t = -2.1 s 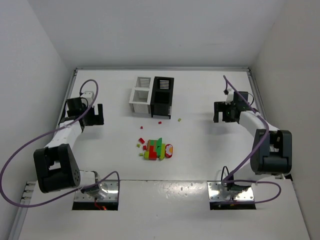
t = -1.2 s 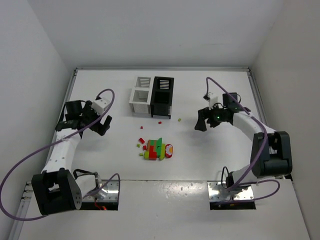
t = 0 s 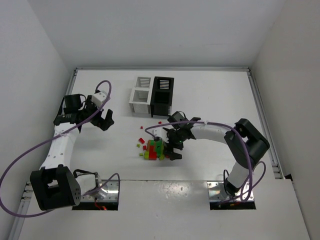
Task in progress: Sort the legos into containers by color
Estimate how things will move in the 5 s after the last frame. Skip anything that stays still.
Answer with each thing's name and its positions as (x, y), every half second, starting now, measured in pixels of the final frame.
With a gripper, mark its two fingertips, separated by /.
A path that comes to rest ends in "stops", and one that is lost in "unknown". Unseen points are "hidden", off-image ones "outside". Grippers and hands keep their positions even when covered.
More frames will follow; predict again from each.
red oval flower brick: (169, 151) (169, 151) hidden hidden hidden hidden hidden hidden (155, 145) (153, 147) (153, 147)
long red brick: (151, 152) (152, 152) (151, 151) (150, 148) (148, 147) (141, 138) (139, 135) (139, 135) (136, 138) (135, 141) (134, 140)
square red brick: (154, 156) (155, 156) (155, 154) (154, 151) (152, 150) (145, 141) (142, 138) (142, 138) (138, 143) (137, 145) (136, 145)
brown plate: (149, 145) (149, 145) (148, 144) (147, 141) (146, 140) (139, 130) (137, 126) (137, 127) (137, 130) stops
brown plate: (155, 146) (155, 146) (154, 145) (153, 141) (152, 140) (145, 130) (143, 127) (143, 128) (142, 133) stops
green plate: (157, 146) (157, 146) (156, 144) (154, 141) (153, 139) (146, 130) (145, 127) (144, 128) (144, 134) stops
green sloped brick: (159, 142) (159, 142) (158, 140) (156, 136) (156, 134) (150, 125) (149, 122) (149, 124) (150, 132) stops
green and lime rounded brick: (161, 154) (161, 154) (160, 151) (159, 147) (157, 145) (151, 137) (149, 134) (148, 136) (145, 144) (143, 146) (143, 146)
square green brick: (152, 143) (152, 143) (151, 142) (149, 138) (148, 137) (142, 127) (141, 123) (141, 124) (142, 129) stops
lime brick: (146, 155) (147, 155) (146, 154) (145, 152) (144, 150) (137, 140) (134, 136) (134, 136) (131, 138) (130, 141) (129, 140)
square lime brick: (163, 147) hidden hidden hidden hidden (153, 133) (151, 131) (151, 132) (151, 139) stops
robot's left gripper: (102, 112)/(114, 122) (102, 111)/(114, 121) (106, 111)/(118, 122) (122, 122)/(131, 129) (132, 126)/(138, 129) (138, 129)/(139, 129) (140, 131)/(140, 129) (140, 131)/(139, 129) (139, 132)/(138, 131) (137, 135)/(137, 135) (137, 133)/(136, 135)
robot's right gripper: (170, 160)/(169, 144) (167, 158)/(166, 144) (168, 154)/(167, 144) (164, 148)/(165, 137) (162, 146)/(164, 135) (156, 139)/(158, 128) (153, 135)/(156, 124) (155, 137)/(157, 127) (160, 138)/(164, 126) (162, 141)/(163, 137) (157, 142)/(158, 140)

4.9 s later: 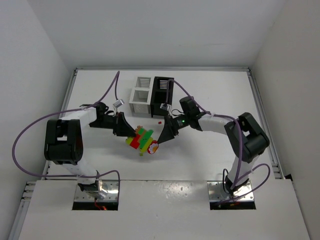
red oval flower brick: (153, 147) (153, 147) (154, 150) (158, 155) (153, 157) (152, 157) (152, 157) (152, 157) (152, 157) (152, 158) (154, 161)
green sloped brick: (149, 134) (148, 132) (147, 133) (146, 134) (146, 134) (146, 134) (146, 134) (146, 132) (146, 131) (150, 139) (156, 140)
square lime brick: (150, 140) (149, 140) (148, 140) (147, 142) (147, 142) (149, 144) (152, 151) (129, 147) (125, 143) stops
tiny lime piece: (141, 155) (141, 155) (141, 155) (141, 155) (141, 155) (141, 155) (140, 155) (124, 167) (122, 169) stops
tiny lime piece: hidden hidden hidden hidden hidden hidden hidden hidden hidden (137, 143) (127, 140)
small red piece: hidden hidden hidden (145, 148) (145, 148) (145, 148) (145, 148) (146, 148) (145, 147) (144, 144) (138, 122)
tiny red piece: (142, 127) (142, 127) (142, 127) (142, 127) (142, 127) (142, 127) (142, 127) (142, 127) hidden hidden (135, 116)
robot's right gripper: (157, 142)/(159, 140) (153, 146)/(154, 143) (159, 151)/(160, 149) (159, 149)/(162, 144) (146, 142)/(148, 139) (146, 145)/(147, 143) (154, 152)/(157, 146) (143, 144)/(146, 141) (143, 143)/(144, 142) (150, 150)/(152, 146) (141, 140)/(143, 136)

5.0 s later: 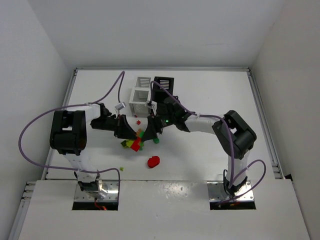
long red brick: (135, 144) (142, 150) (144, 150) (142, 145) (147, 146) (149, 145) (145, 141) (145, 141) (141, 153) stops
square red brick: (137, 148) (143, 155) (145, 154) (144, 149) (148, 150) (150, 149) (146, 146) (146, 145) (138, 153) stops
brown plate: (137, 134) (136, 134) (135, 140) (129, 151) stops
brown plate: (142, 140) (148, 146) (150, 146) (148, 140) (153, 142) (155, 141) (152, 139) (154, 141) (154, 143) (147, 146) (146, 146)
green plate: (143, 140) (150, 147) (151, 147) (150, 141) (154, 143) (157, 142) (153, 140) (156, 142) (155, 144) (148, 147) (147, 147)
square green brick: (142, 134) (147, 141) (149, 140) (147, 134) (152, 136) (154, 135) (152, 133) (155, 135) (154, 137) (147, 139) (146, 139)
lime brick: (130, 143) (137, 150) (139, 150) (137, 145) (138, 146) (142, 156) (145, 168) stops
square lime brick: (125, 143) (125, 143) (124, 143) (114, 140) stops
robot's left gripper: (138, 136)/(137, 138) (137, 135)/(136, 137) (137, 136)/(136, 139) (142, 141)/(141, 143) (143, 140)/(142, 142) (144, 139)/(142, 144) (145, 140)/(144, 142) (145, 140)/(144, 142) (146, 137)/(144, 142) stops
robot's right gripper: (141, 140)/(143, 136) (148, 147)/(149, 145) (150, 146)/(151, 144) (147, 140)/(148, 138) (155, 143)/(156, 141) (153, 139)/(154, 136) (151, 137)/(151, 135) (155, 141)/(156, 139) (154, 143)/(155, 140) (147, 145)/(147, 142) (146, 146)/(146, 143)

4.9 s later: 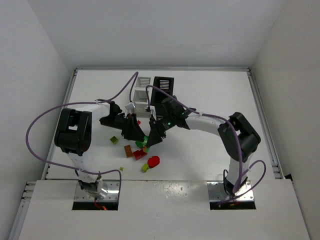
square green brick: (146, 140) (146, 139) (146, 139) (146, 139) (146, 138) (147, 138) (142, 134) (147, 152) (143, 161) stops
robot's right gripper: (146, 146)/(147, 143) (145, 145)/(146, 142) (145, 145)/(146, 142) (145, 144)/(146, 142) (146, 145)/(147, 142) (149, 146)/(149, 143) (150, 147)/(150, 144) (149, 145)/(149, 143) (145, 143)/(145, 140) (146, 144)/(147, 141) (155, 153)/(155, 150)

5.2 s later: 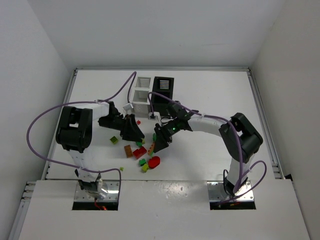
brown plate: (151, 148) (144, 143) (142, 143) (142, 143) (141, 139) (130, 139) (121, 140) stops
green plate: (153, 149) (145, 144) (144, 145) (143, 145) (151, 152) (152, 151) stops
square lime brick: (114, 140) (114, 140) (114, 140) (114, 140) (114, 140) (110, 139) (107, 138) stops
robot's left gripper: (145, 137)/(142, 140) (144, 137)/(143, 140) (145, 138)/(143, 141) (145, 139)/(144, 141) (144, 136)/(143, 137) (143, 132)/(140, 138) (128, 116)/(135, 124) (123, 123)/(131, 127) (125, 126)/(133, 136) (137, 143)/(142, 151) (135, 143)/(140, 152)
robot's right gripper: (154, 151)/(154, 149) (145, 145)/(145, 142) (143, 146)/(144, 143) (144, 146)/(145, 143) (152, 154)/(153, 151) (155, 152)/(158, 146) (155, 143)/(160, 134) (156, 146)/(158, 135) (160, 149)/(162, 138) (172, 148)/(178, 137) (177, 145)/(184, 135)

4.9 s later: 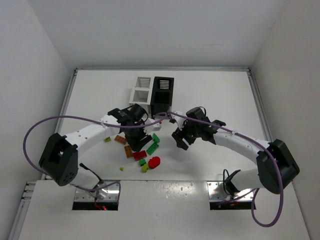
long red brick: (140, 155) (140, 155) (141, 155) (145, 154) (154, 150) (152, 148) (152, 147) (152, 147) (158, 151) (164, 153) (163, 151)
square red brick: (136, 155) hidden hidden hidden (150, 150) (148, 148) (147, 147) (145, 143) (142, 140) (141, 143) (141, 151)
lime brick: (145, 168) (145, 168) (145, 168) (145, 168) (145, 168) (145, 168) (145, 168) (145, 168) (142, 170) (138, 173) (138, 173)
robot's left gripper: (135, 142)/(140, 151) (134, 149)/(138, 158) (135, 152)/(138, 160) (140, 153)/(142, 157) (149, 151)/(149, 155) (147, 148)/(146, 151) (147, 147)/(146, 150) (146, 145)/(145, 148) (140, 139)/(141, 143) (139, 141)/(141, 144) (137, 137)/(144, 148)
robot's right gripper: (177, 145)/(184, 135) (178, 146)/(184, 136) (178, 147)/(184, 137) (175, 146)/(181, 137) (159, 143)/(162, 133) (159, 147)/(158, 137) (155, 151)/(154, 141) (152, 148)/(152, 144) (164, 159)/(164, 155) (165, 153)/(166, 148) (160, 144)/(162, 138)

